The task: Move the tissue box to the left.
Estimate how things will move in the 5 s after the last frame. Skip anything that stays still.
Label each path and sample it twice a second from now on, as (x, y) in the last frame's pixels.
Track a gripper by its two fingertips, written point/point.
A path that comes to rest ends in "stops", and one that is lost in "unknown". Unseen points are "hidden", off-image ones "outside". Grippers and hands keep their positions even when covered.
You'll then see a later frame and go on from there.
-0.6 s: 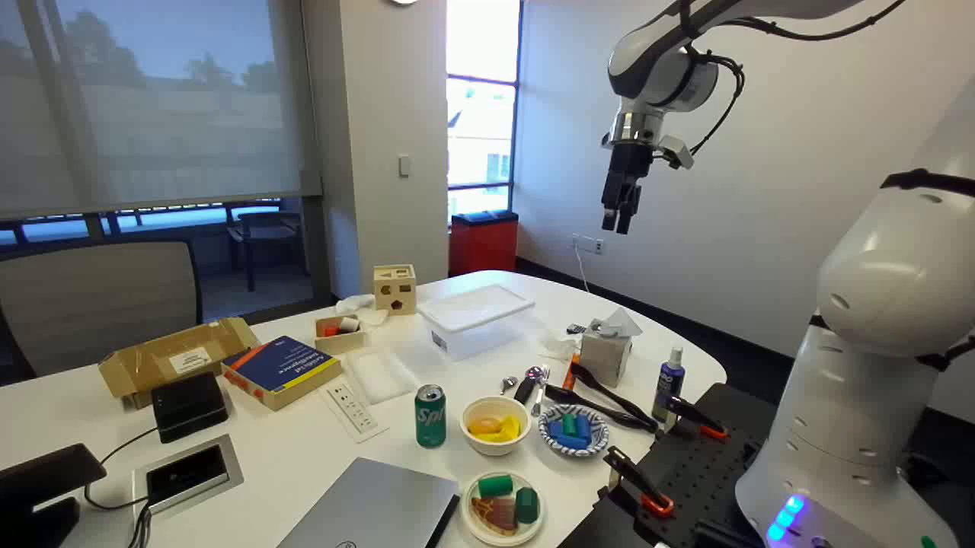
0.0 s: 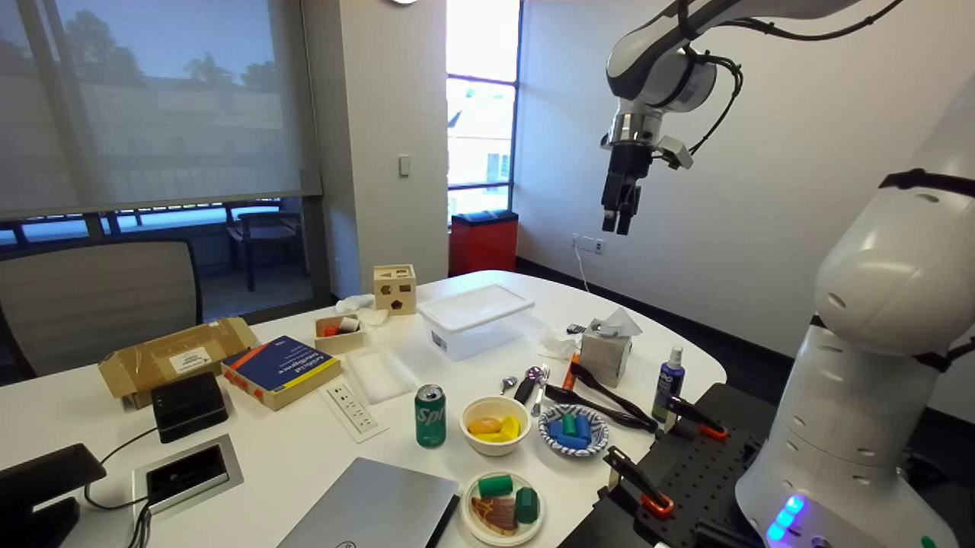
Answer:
grey tissue box: (606, 355) (606, 355) (606, 355) (606, 355) (606, 355) (606, 355) (606, 348) (593, 328) (562, 313) (527, 322) (495, 335)
gripper: (620, 235)/(608, 232) (628, 263)/(619, 266) (642, 288)/(641, 296) (628, 315)/(623, 324) (613, 325)/(606, 335) (609, 340)/(601, 350) (607, 344)/(604, 348) (593, 325)/(592, 326) (561, 308)/(560, 309) (528, 320)/(528, 321) (495, 338)/(496, 339)

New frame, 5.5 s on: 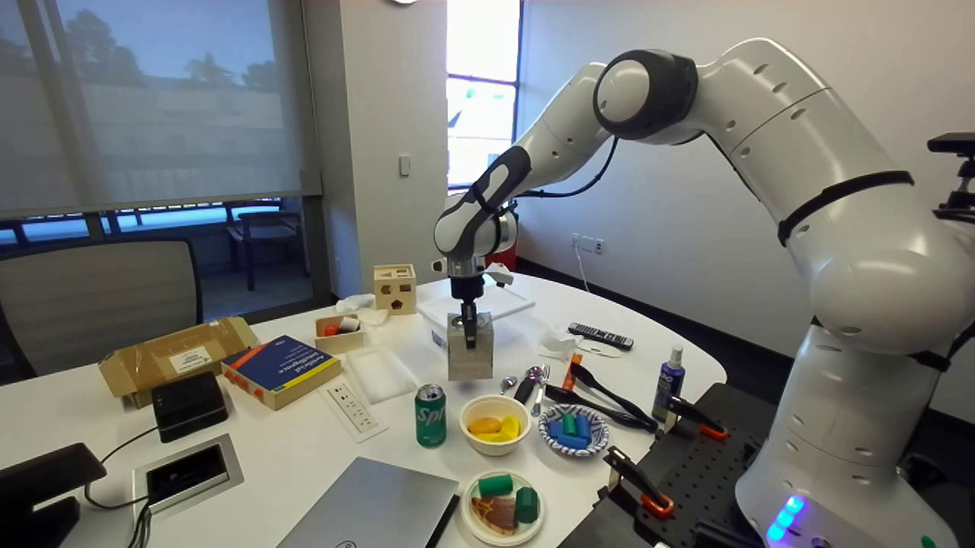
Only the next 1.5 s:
grey tissue box: (471, 347) (459, 364) stops
gripper: (471, 347)/(471, 348) (460, 354)/(460, 359) (459, 332)/(460, 343) (481, 288)/(480, 299)

